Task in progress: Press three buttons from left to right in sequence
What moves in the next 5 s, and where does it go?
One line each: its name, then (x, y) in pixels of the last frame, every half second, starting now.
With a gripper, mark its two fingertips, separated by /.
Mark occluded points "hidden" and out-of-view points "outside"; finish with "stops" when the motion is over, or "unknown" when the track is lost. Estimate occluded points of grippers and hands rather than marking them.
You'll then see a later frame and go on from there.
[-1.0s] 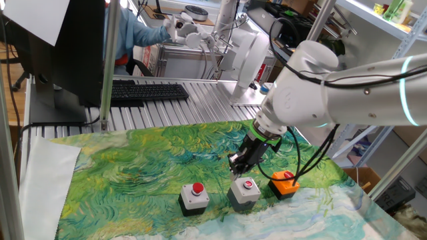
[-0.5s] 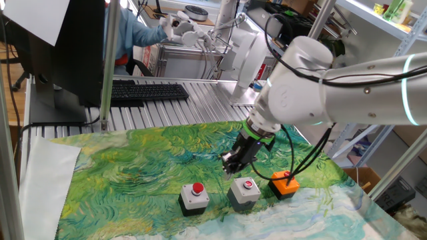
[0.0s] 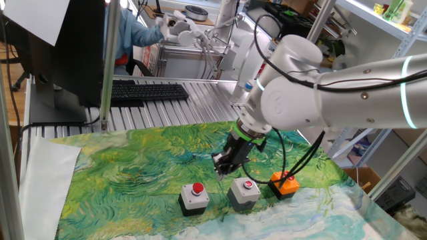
gripper: (217, 180)/(217, 180) (210, 178)/(210, 178) (205, 179)/(205, 179) (202, 181)/(202, 181) (198, 184)/(198, 184) (196, 185)/(196, 185) (196, 186)/(196, 186) (195, 187)/(195, 187) (200, 180)/(200, 180) (205, 177)/(205, 177) (206, 178)/(206, 178)

